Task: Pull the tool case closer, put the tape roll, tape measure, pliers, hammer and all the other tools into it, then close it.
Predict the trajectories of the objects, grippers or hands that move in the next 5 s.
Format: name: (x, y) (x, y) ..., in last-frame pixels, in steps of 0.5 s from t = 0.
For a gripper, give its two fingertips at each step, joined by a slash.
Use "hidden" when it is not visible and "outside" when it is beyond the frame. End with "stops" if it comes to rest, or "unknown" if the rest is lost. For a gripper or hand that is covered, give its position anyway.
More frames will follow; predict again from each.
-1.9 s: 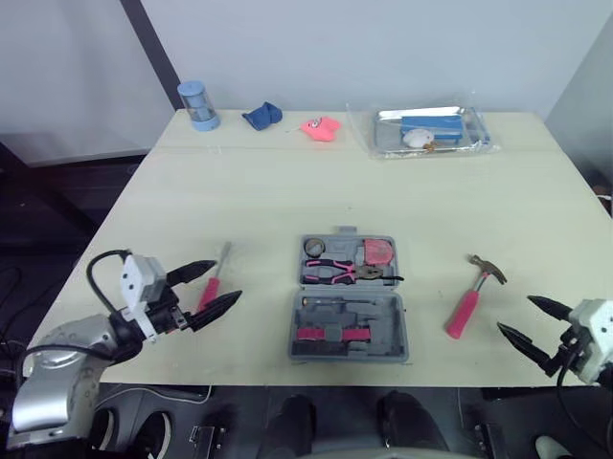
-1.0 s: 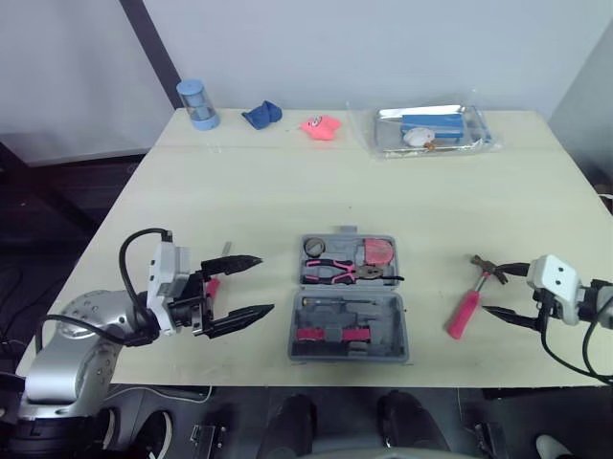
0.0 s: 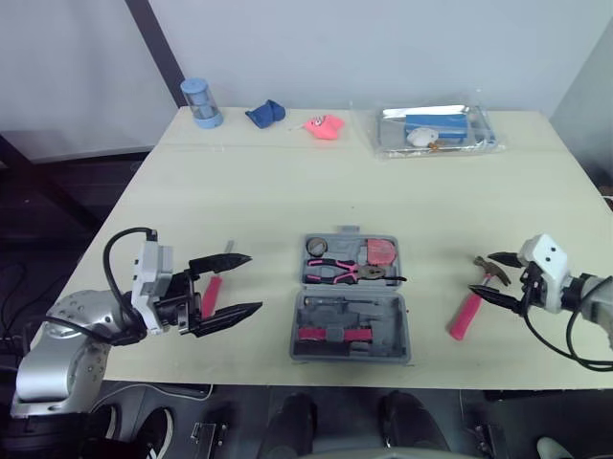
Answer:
pink-handled hammer: (473, 296) (473, 296) (473, 296) (475, 305) (477, 316) (465, 344) stops
left gripper: (253, 258)/(263, 304) (260, 253)/(270, 299) (267, 247)/(277, 294) (271, 245)/(281, 293) (275, 244)/(284, 293) (279, 258)/(282, 313) (270, 277)/(264, 337) (249, 270)/(250, 325) (244, 271)/(245, 327) (243, 275)/(242, 332) (242, 278)/(240, 337)
right gripper: (488, 256)/(467, 286) (485, 268)/(462, 287) (482, 280)/(456, 288) (479, 287)/(460, 292) (476, 294)/(466, 296) (462, 318)/(450, 321) (469, 309)/(437, 317) (473, 292)/(451, 322) (470, 293)/(450, 316) (464, 297)/(445, 306) (460, 302)/(443, 300)

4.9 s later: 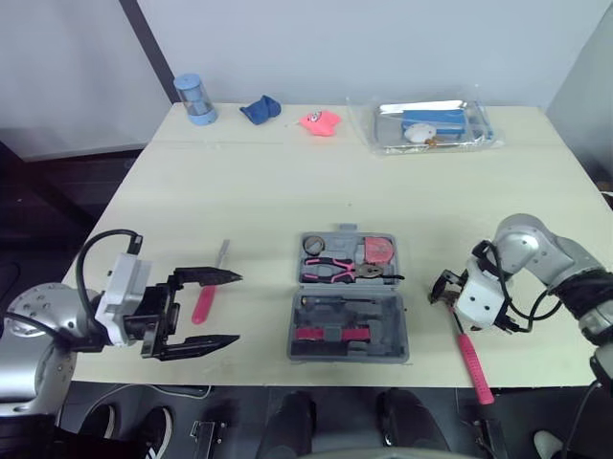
pink-handled hammer: (465, 344) (459, 344) (453, 343) (447, 342) (437, 307) (463, 286) (460, 285) (457, 284) (456, 284) (455, 284) (445, 290)
left gripper: (242, 277)/(240, 337) (241, 279)/(239, 338) (240, 281)/(238, 340) (239, 282)/(238, 342) (244, 278)/(242, 339) (251, 271)/(247, 331) (252, 271)/(247, 331) (253, 271)/(247, 332) (258, 268)/(250, 331) stops
right gripper: (460, 301)/(442, 298) (463, 306)/(447, 306) (466, 311)/(453, 313) (469, 317)/(459, 320) (464, 304)/(458, 311) (484, 303)/(477, 310) (475, 299)/(464, 305) (466, 296)/(451, 299) (466, 297)/(453, 300) (467, 298)/(456, 302) (461, 303)/(452, 307)

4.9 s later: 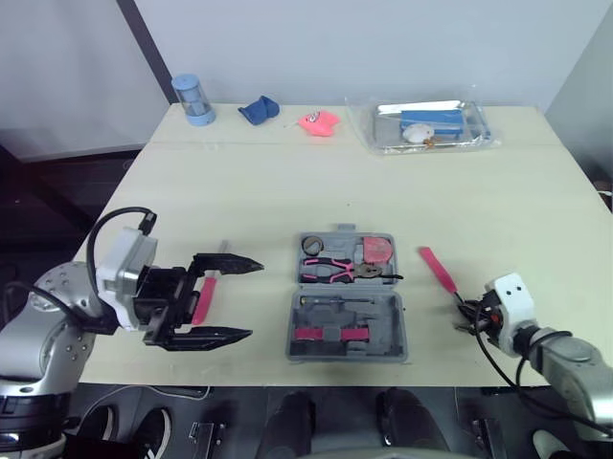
pink-handled hammer: (452, 288) (414, 298) (376, 309) (351, 315) (337, 317) (330, 317) (333, 316) (333, 316) stops
pink-handled screwdriver: (209, 289) (206, 289) (204, 289) (201, 290) (196, 293) (193, 295) (195, 293) (195, 293) (195, 293) (199, 290) (202, 290)
grey tool case: (348, 299) (346, 299) (344, 298) (342, 297) (338, 297) (335, 297) (337, 297) stops
left gripper: (264, 268)/(253, 332) (248, 271)/(240, 331) (232, 274)/(227, 329) (222, 281)/(216, 336) (217, 285)/(209, 341) (217, 285)/(208, 342) (221, 286)/(212, 343) (223, 286)/(214, 342) (218, 283)/(212, 339) (177, 262)/(192, 297) (110, 287)/(144, 299)
right gripper: (467, 302)/(458, 306) (433, 305)/(427, 311) (399, 307)/(396, 316) (376, 309)/(375, 319) (364, 310)/(363, 320) (357, 310)/(357, 321) (346, 304)/(345, 311) (329, 308)/(329, 312) (330, 287)/(330, 291) (405, 272)/(404, 275) (527, 287)/(497, 297)

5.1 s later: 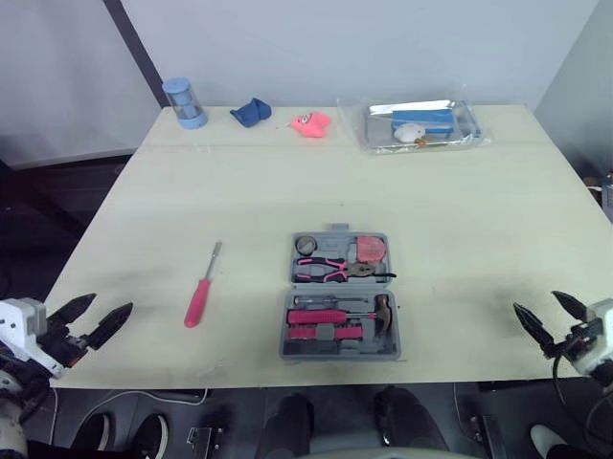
pink-handled screwdriver: (202, 290) (202, 290) (204, 289) (207, 288) (209, 288) (210, 285) (208, 286) (205, 288) (207, 281) (252, 292) (312, 326)
left gripper: (97, 295)/(133, 303) (117, 293)/(153, 299) (142, 289)/(179, 293) (168, 286)/(206, 287) (193, 282)/(232, 280) (197, 280)/(227, 279) (202, 279)/(219, 278) (199, 282)/(214, 282) (210, 272)/(223, 276) (255, 282)/(262, 295) (305, 316)/(306, 336)
right gripper: (552, 292)/(513, 303) (547, 289)/(511, 305) (506, 277)/(480, 305) (465, 265)/(449, 306) (423, 252)/(418, 306) (422, 254)/(417, 308) (420, 257)/(415, 311) (420, 258)/(415, 313) (420, 258)/(415, 314) (425, 265)/(422, 321) (438, 276)/(437, 332)

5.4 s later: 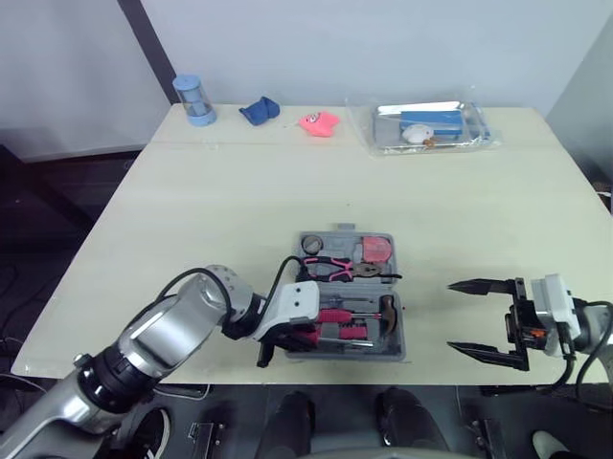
pink-handled screwdriver: (314, 339) (328, 344) (339, 348) stops
left gripper: (316, 328)/(316, 348) (330, 334)/(331, 353) (343, 336)/(345, 360) (347, 325)/(351, 374) (351, 308)/(353, 360) (346, 309)/(342, 354) (340, 333)/(339, 340) (342, 341)/(341, 346) (339, 340)/(338, 345) (315, 306)/(314, 310) (251, 275)/(252, 278)
right gripper: (447, 287)/(446, 343) (452, 292)/(452, 349) (455, 296)/(457, 354) (455, 296)/(456, 354) (453, 293)/(454, 351) (447, 294)/(447, 351) (445, 293)/(446, 350) (444, 294)/(445, 351) (447, 292)/(446, 348) (457, 279)/(446, 326) (488, 273)/(465, 304)

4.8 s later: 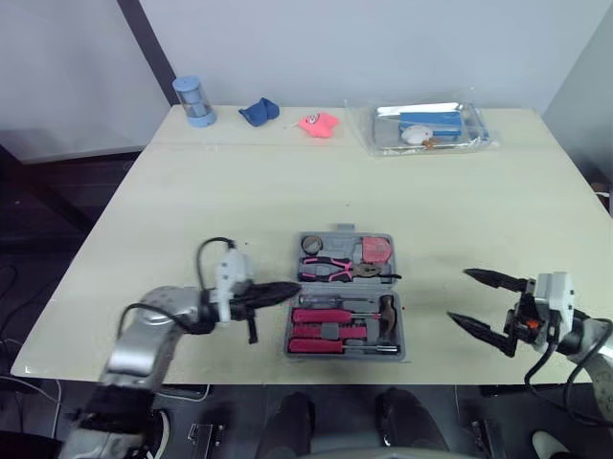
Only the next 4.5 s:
pink-handled hammer: (343, 316) (343, 316) (343, 316) (343, 316) (343, 316) (347, 321) (352, 327) (355, 333) stops
pink-handled screwdriver: (338, 346) (338, 346) (338, 346) (338, 346) (338, 346) (342, 353) (347, 361) (351, 368) stops
grey tool case: (346, 297) (346, 297) (346, 297) (346, 297) (346, 297) (349, 302) (352, 308) (356, 313) stops
left gripper: (301, 285)/(300, 290) (201, 279)/(219, 291) (218, 277)/(230, 286) (273, 281)/(273, 284) (286, 282)/(286, 285) (294, 288)/(294, 291) (301, 296)/(301, 299) (308, 302)/(308, 305) (309, 303)/(309, 306) (305, 300)/(305, 303)
right gripper: (464, 271)/(446, 313) (509, 281)/(482, 308) (474, 285)/(460, 298) (412, 290)/(411, 294) (392, 289)/(394, 292) (392, 291)/(394, 294) (396, 295)/(397, 298) (399, 299)/(400, 302) (401, 304)/(402, 307) (411, 297)/(412, 300)

